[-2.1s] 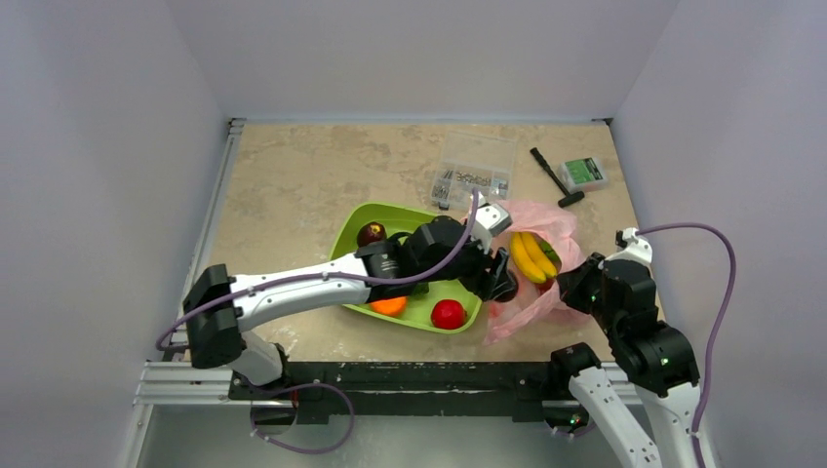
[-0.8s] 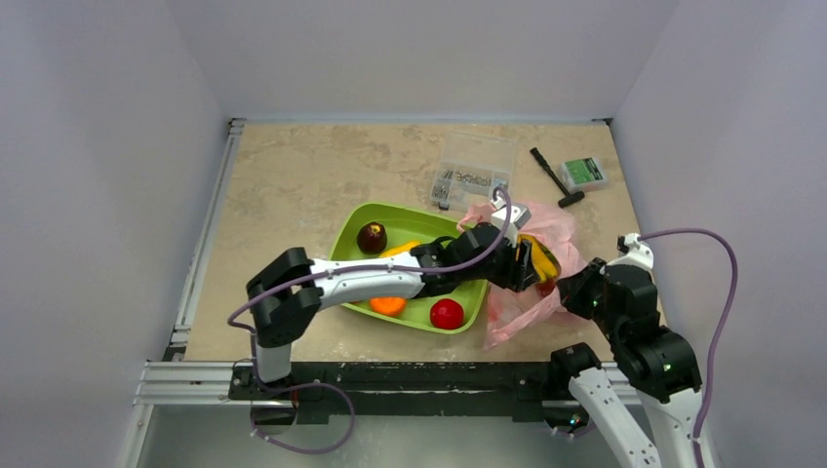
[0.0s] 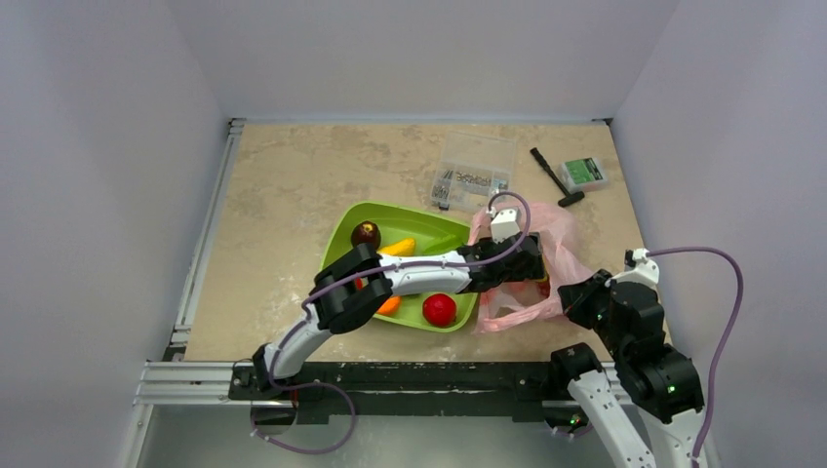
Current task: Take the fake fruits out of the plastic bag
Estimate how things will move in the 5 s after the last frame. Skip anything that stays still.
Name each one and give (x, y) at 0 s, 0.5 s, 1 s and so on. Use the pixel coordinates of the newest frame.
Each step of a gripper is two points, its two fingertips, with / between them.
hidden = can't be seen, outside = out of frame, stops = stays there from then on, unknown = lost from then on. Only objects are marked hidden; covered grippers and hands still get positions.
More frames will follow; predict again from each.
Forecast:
yellow banana bunch: (535, 262) (536, 264) (537, 261) (535, 265) (532, 271) (532, 271) (531, 271) (533, 271) (534, 267) (528, 266) (496, 275)
robot's left gripper: (510, 267)/(541, 264) (521, 260)/(539, 258) (520, 255)/(529, 256) (529, 250)/(536, 252) (530, 249)/(533, 250) (517, 274)/(542, 283) (527, 284)/(558, 291) (524, 277)/(547, 283) (527, 274)/(548, 287) (524, 264)/(544, 280) (474, 282)/(491, 302)
robot's right gripper: (561, 288)/(561, 288) (561, 283)/(561, 283) (562, 282)/(562, 282) (562, 284)/(562, 284) (563, 282)/(563, 282) (563, 281)/(563, 281) (563, 280)/(563, 280) (564, 280)/(564, 280) (563, 276)/(563, 276) (563, 271)/(563, 271) (562, 267)/(562, 267)

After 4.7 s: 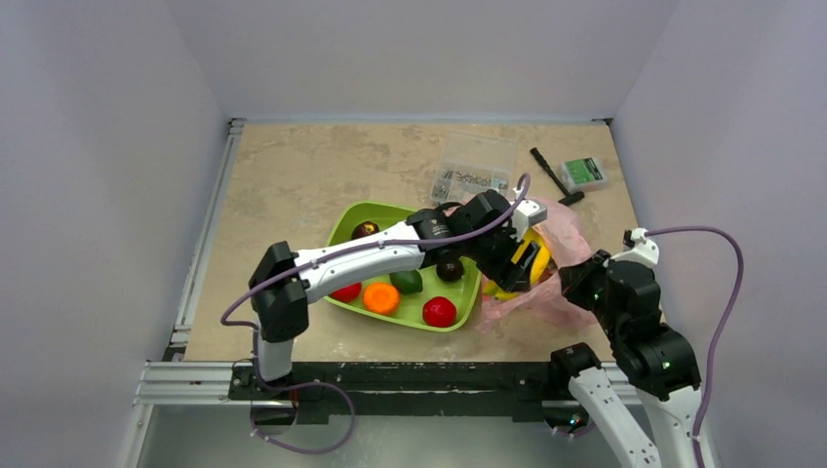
pink plastic bag: (535, 264) (532, 262) (527, 262) (525, 262) (520, 253) (515, 255) (519, 272) stops
yellow banana bunch: (521, 266) (478, 282) (407, 255) (383, 257) (389, 265) stops
red grape bunch: (545, 274) (544, 274) (544, 274) (544, 274) hidden hidden (514, 287) hidden hidden hidden hidden
small striped green watermelon: hidden (536, 248) (535, 247) (535, 247) (533, 247) (518, 253) (509, 264) hidden (508, 259) (518, 257) (527, 265)
robot's left gripper: (509, 270)/(528, 287) (461, 288)/(476, 309) (381, 268)/(403, 287) (361, 251)/(381, 269) (364, 255)/(397, 278) (409, 261)/(432, 278) (506, 265)/(517, 273) (521, 300)/(529, 306) (511, 268)/(520, 274) (524, 263)/(528, 266) (528, 289)/(541, 298)
robot's right gripper: (562, 269)/(562, 269) (562, 267)/(562, 267) (561, 266)/(561, 266) (561, 265)/(561, 265) (547, 257)/(547, 257) (543, 247)/(543, 247) (557, 271)/(557, 271) (560, 282)/(560, 282) (556, 263)/(556, 263) stops

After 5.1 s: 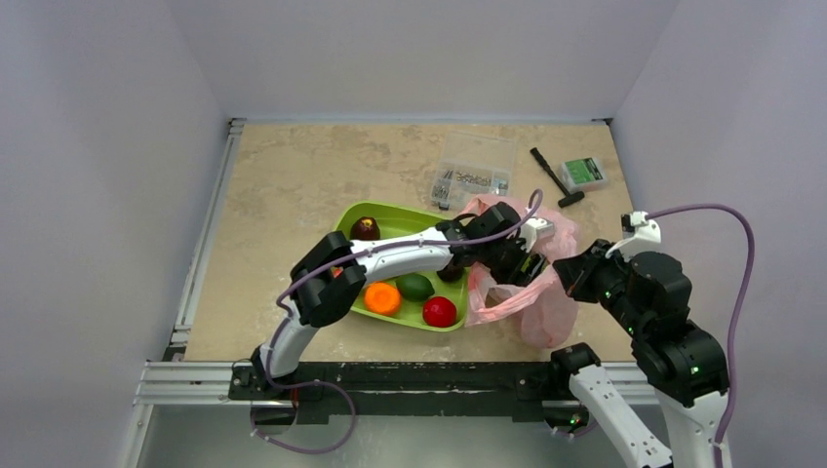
pink plastic bag: (522, 270) (522, 283) (522, 286) (524, 291) (518, 284) (500, 261) (501, 265) (503, 268) (502, 274) (500, 276) (498, 290)
green plastic tray: (399, 266) (399, 266) (399, 266) (399, 266) (393, 264) (369, 257) stops
dark round plum: (450, 269) hidden (450, 269) (450, 269) (450, 269) hidden (415, 257) hidden hidden hidden (415, 256)
yellow banana bunch: (388, 269) (391, 265) (394, 264) (394, 264) (388, 264) (364, 264) stops
dark red apple: (364, 233) (364, 233) (364, 233) (364, 233) (358, 231) (334, 224) (327, 226) stops
round red fruit: (439, 312) (439, 312) (439, 312) (439, 312) (433, 308) (409, 296) stops
orange fruit: (382, 299) (382, 299) (382, 299) hidden hidden (363, 292) stops
red apple: (344, 286) (344, 286) (344, 286) (344, 286) (338, 285) (319, 282) hidden (318, 283) hidden hidden hidden
yellow mango: hidden (392, 248) (392, 248) (392, 248) (385, 245) (362, 236) stops
dark green avocado: (415, 287) (415, 287) hidden (415, 287) (409, 284) (390, 275) hidden (390, 275) (390, 275) (390, 275) hidden
light green starfruit: hidden (442, 246) (442, 246) (442, 246) (435, 243) (412, 235) stops
robot's left gripper: (525, 291)/(539, 303) (505, 319)/(521, 341) (513, 304)/(537, 326) (516, 301)/(546, 323) (493, 281)/(519, 296) (489, 274)/(515, 290) (501, 289)/(527, 308) (501, 290)/(502, 292) (519, 268)/(520, 269) (506, 301)/(512, 305) (485, 318)/(497, 326)
robot's right gripper: (556, 262)/(556, 262) (552, 269)/(552, 269) (556, 269)/(556, 269) (555, 270)/(555, 270) (554, 267)/(554, 267) (546, 265)/(546, 265) (547, 274)/(547, 274) (551, 280)/(551, 280) (549, 287)/(549, 287) (544, 297)/(552, 303) (513, 273)/(544, 290)

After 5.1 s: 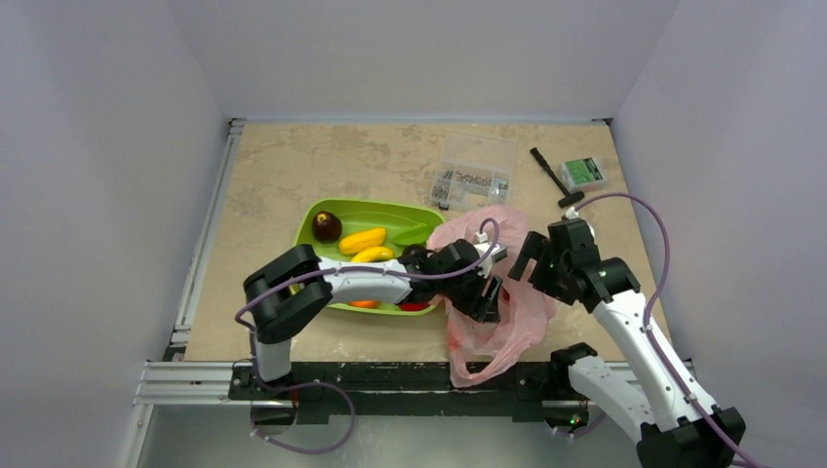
red grape bunch: (503, 293) (504, 287) (506, 287) (507, 285) (505, 284) (505, 285) (500, 279) (453, 265) (386, 267) (377, 281) (382, 277)
robot's left gripper: (484, 310)/(498, 320) (499, 292)/(506, 296) (498, 276)/(514, 280) (503, 273)/(526, 275) (504, 271)/(506, 272) (507, 276)/(509, 277) (512, 269)/(514, 270) (446, 257)/(448, 259) (366, 254)/(382, 260) (382, 257)/(407, 265) (479, 286)/(490, 294)
robot's right gripper: (512, 274)/(544, 289) (531, 278)/(531, 278) (532, 276)/(532, 276) stops

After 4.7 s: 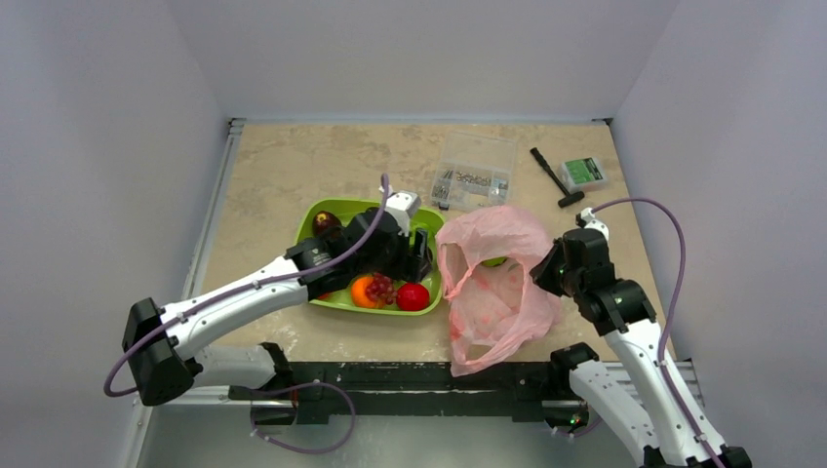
pink plastic bag: (499, 287) (501, 288) (496, 279) (513, 262) (505, 263) (497, 264) (498, 266) (499, 260) (505, 260) (515, 258) (577, 242)
small striped green watermelon: (494, 252) hidden hidden hidden hidden hidden (498, 259) hidden hidden (486, 258) (370, 243)
robot's left gripper: (409, 260)/(431, 268) (488, 286)/(496, 292) (491, 257)/(507, 267) (494, 234)/(528, 249) (505, 249)/(525, 259) (476, 245)/(506, 261) (482, 252)/(514, 266) (486, 245)/(507, 251) (483, 245)/(504, 256) (473, 262)/(491, 277) (367, 251)/(391, 258)
robot's right gripper: (533, 271)/(533, 271) (531, 271)/(531, 271) (530, 270)/(530, 270) (529, 270)/(529, 270) (530, 273)/(530, 273) (515, 268)/(515, 268) (509, 268)/(509, 268) (508, 268)/(508, 268) (518, 270)/(518, 270) (538, 268)/(538, 268) (576, 250)/(576, 250)

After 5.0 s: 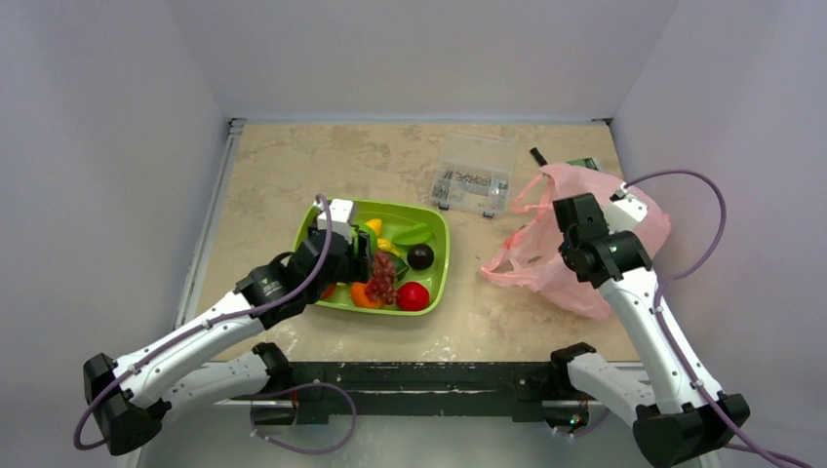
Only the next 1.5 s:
pink plastic bag: (583, 240) (585, 252) (588, 263) (583, 270)
small striped green watermelon: (360, 242) (350, 246) (339, 250) (332, 252)
robot's left gripper: (344, 252)/(370, 257) (313, 268)/(339, 266) (300, 264)/(339, 256) (263, 238)/(302, 231)
robot's right gripper: (581, 251)/(581, 251) (585, 260)/(589, 263) (565, 239)/(599, 264) (588, 209)/(629, 227)

